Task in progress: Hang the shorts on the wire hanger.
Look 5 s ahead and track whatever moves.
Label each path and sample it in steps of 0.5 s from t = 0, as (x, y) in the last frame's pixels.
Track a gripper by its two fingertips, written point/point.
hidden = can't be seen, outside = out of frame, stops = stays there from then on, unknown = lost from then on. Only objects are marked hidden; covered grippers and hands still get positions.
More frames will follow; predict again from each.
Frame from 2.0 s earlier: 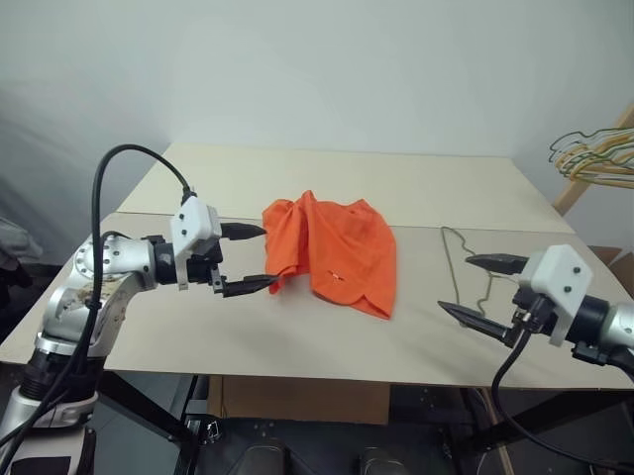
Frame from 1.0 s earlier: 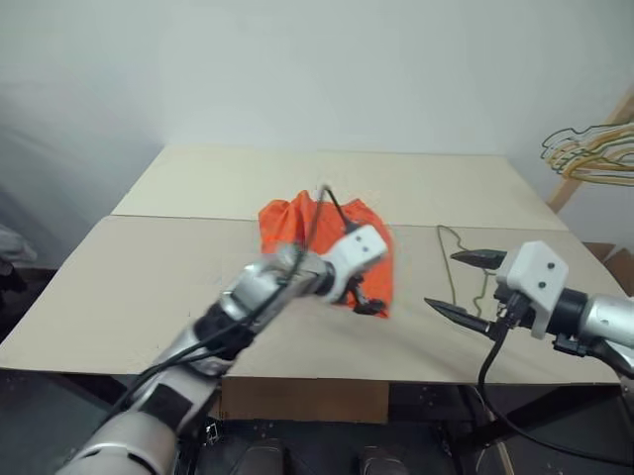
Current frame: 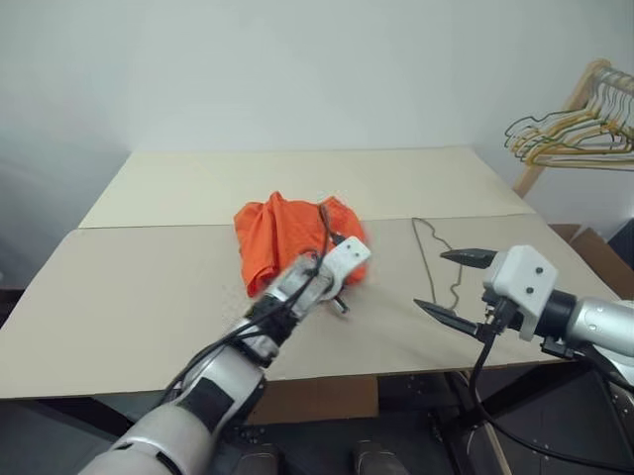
orange shorts: (299, 244) (287, 252) (276, 259) (284, 258) (275, 254) (274, 253) (306, 281) (317, 244) (322, 89) (332, 190) (325, 259)
green wire hanger: (442, 266) (451, 269) (468, 274) (474, 278) (471, 276) (474, 277) (465, 274) (456, 269) (472, 270) (450, 263) (445, 265)
left gripper: (352, 279)/(354, 283) (288, 282)/(291, 288) (230, 284)/(236, 293) (230, 276)/(238, 287) (229, 256)/(234, 265) (224, 261)/(230, 269) (234, 281)/(238, 292) (258, 204)/(260, 211) outside (271, 229)/(272, 234) (252, 303)/(253, 308)
right gripper: (439, 255)/(413, 300) (395, 255)/(381, 292) (341, 253)/(342, 280) (361, 258)/(360, 285) (349, 257)/(351, 283) (356, 270)/(358, 275) (404, 313)/(407, 320) (404, 208)/(405, 214) (416, 49)/(416, 55) (418, 204)/(419, 210) (411, 291)/(416, 300)

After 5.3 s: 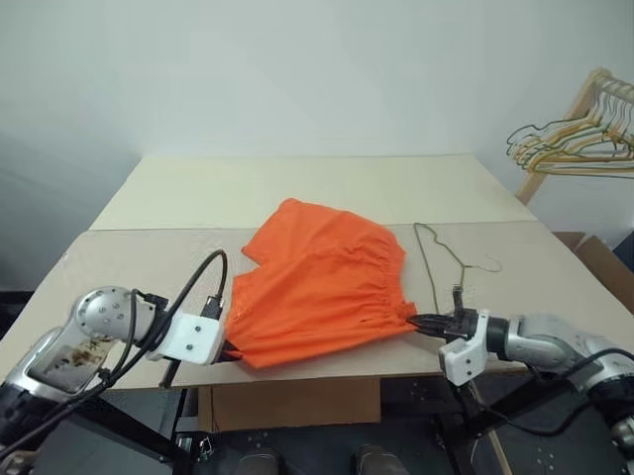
orange shorts: (319, 283) (320, 292) (317, 294) (317, 293) (318, 292) (315, 294) (311, 299) (311, 299) (311, 299) (314, 296) (320, 293)
green wire hanger: (446, 268) (446, 268) (447, 266) (450, 262) (455, 218) (436, 179) (391, 208) (385, 203) (379, 198) (374, 201) (375, 212)
left gripper: (240, 352)/(241, 357) (259, 281)/(263, 317) (293, 225)/(301, 275) (314, 213)/(324, 261) (316, 192)/(328, 239) (323, 179)/(335, 222) (330, 216)/(336, 251) (327, 224)/(331, 245) (324, 231)/(325, 240) (316, 231)/(316, 236) (317, 230)/(317, 238)
right gripper: (406, 319)/(414, 329) (455, 282)/(438, 308) (473, 270)/(447, 295) (459, 286)/(448, 297) (480, 251)/(479, 256) (493, 202)/(492, 207) (453, 200)/(452, 208) (446, 202)/(443, 221) (440, 203)/(435, 234) (436, 204)/(428, 251) (426, 227)/(422, 261)

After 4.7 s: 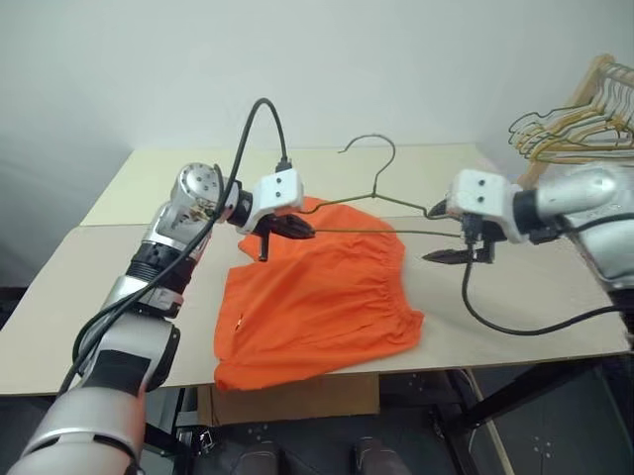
orange shorts: (316, 294) (324, 292) (330, 291) (326, 290) (326, 290) (324, 289) (324, 287) (322, 285) (325, 279) (324, 278) (304, 286)
green wire hanger: (374, 206) (376, 217) (392, 236) (497, 301) (487, 304) (468, 298) (442, 283) (426, 276) (423, 246) (390, 209) (344, 210)
left gripper: (315, 231)/(315, 236) (318, 229)/(318, 241) (312, 215)/(313, 239) (309, 201)/(314, 247) (312, 215)/(315, 263) (306, 218)/(309, 265) (300, 217)/(303, 265) (300, 216)/(302, 265) (302, 208)/(304, 257) (307, 182)/(301, 232) (300, 183)/(287, 226)
right gripper: (428, 213)/(422, 257) (425, 240)/(422, 263) (438, 285)/(437, 289) (493, 358)/(492, 362) (480, 362)/(479, 366) (459, 352)/(459, 356) (436, 333)/(437, 337) (424, 319)/(425, 324) (429, 297)/(429, 301) (422, 262)/(422, 267) (394, 255)/(393, 260)

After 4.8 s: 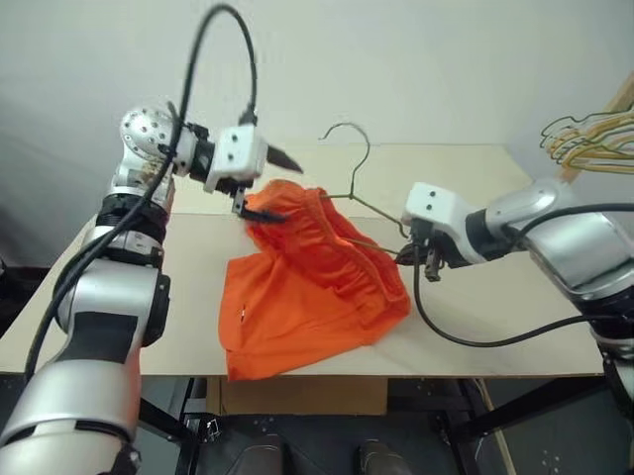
orange shorts: (305, 285) (303, 287) (303, 287) (298, 288) (313, 292) (328, 297) (344, 302) (350, 306) (348, 310) (344, 313) (340, 317)
green wire hanger: (348, 212) (339, 207) (338, 210) (341, 194) (336, 207) (332, 220) (337, 226) (344, 233) (345, 250) (342, 261) (340, 272)
left gripper: (303, 171)/(286, 220) (295, 202)/(289, 236) (290, 220)/(290, 226) (285, 224)/(285, 230) (281, 230)/(281, 235) (276, 236)/(277, 241) (280, 239)/(281, 244) (282, 244)/(282, 249) (280, 256)/(280, 261) (280, 262)/(280, 267) (280, 268)/(280, 273)
right gripper: (395, 256)/(394, 261) (393, 252)/(392, 257) (402, 241)/(395, 260) (502, 269)/(469, 296) (472, 278)/(453, 296) (441, 287)/(437, 297) (439, 290)/(441, 296) (447, 292)/(449, 298) (448, 284)/(446, 295) (449, 255)/(438, 283) (450, 227)/(430, 270)

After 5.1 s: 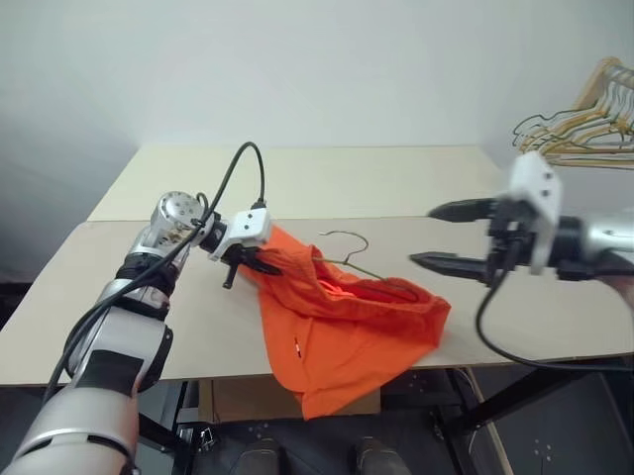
orange shorts: (340, 317) (341, 316) (339, 315) (338, 314) (339, 314) (339, 314) (343, 312) (350, 307) (357, 303) (361, 300) (366, 295)
green wire hanger: (341, 273) (342, 266) (343, 264) (347, 260) (352, 266) (358, 272) (363, 269) (366, 253) (369, 238) (372, 230) (374, 222)
left gripper: (281, 269)/(281, 274) (282, 263)/(282, 268) (276, 246)/(271, 268) (267, 235)/(258, 271) (263, 228)/(256, 254) (258, 221)/(255, 236) (265, 221)/(263, 234) (286, 226)/(285, 244) (307, 231)/(306, 255) (317, 244)/(317, 251) (316, 238)/(316, 244)
right gripper: (427, 214)/(408, 257) (357, 245)/(349, 261) (343, 256)/(339, 264) (346, 257)/(344, 262) (352, 263)/(351, 267) (359, 268)/(358, 272) (363, 265)/(362, 269) (364, 251)/(363, 255) (365, 237)/(364, 241) (378, 223)/(374, 235) (431, 199)/(411, 240)

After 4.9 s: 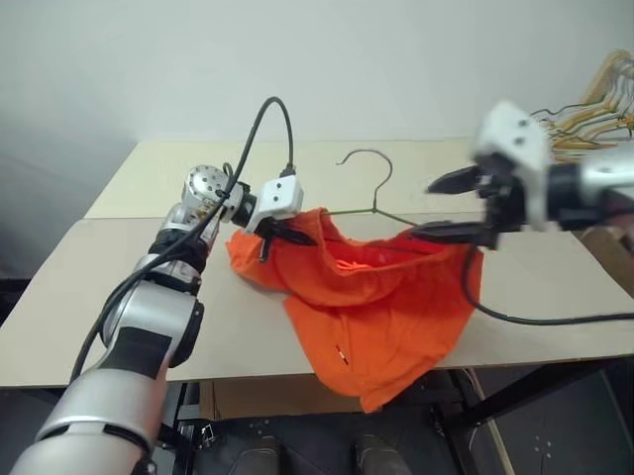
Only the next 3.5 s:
orange shorts: (367, 296) (365, 292) (400, 292) (436, 292) (510, 292) (595, 300) (601, 317) (597, 328)
green wire hanger: (374, 223) (372, 218) (440, 222) (507, 225) (547, 228) hidden hidden hidden
left gripper: (316, 238)/(316, 244) (314, 237)/(314, 242) (329, 197)/(337, 214) (343, 156)/(360, 185) (364, 129)/(388, 164) (383, 126)/(409, 160) (381, 129)/(406, 165) (372, 131)/(397, 168)
right gripper: (426, 190)/(406, 233) (451, 237)/(430, 270) (485, 265)/(472, 287) (519, 292)/(515, 304) (539, 308)/(540, 314) outside outside outside

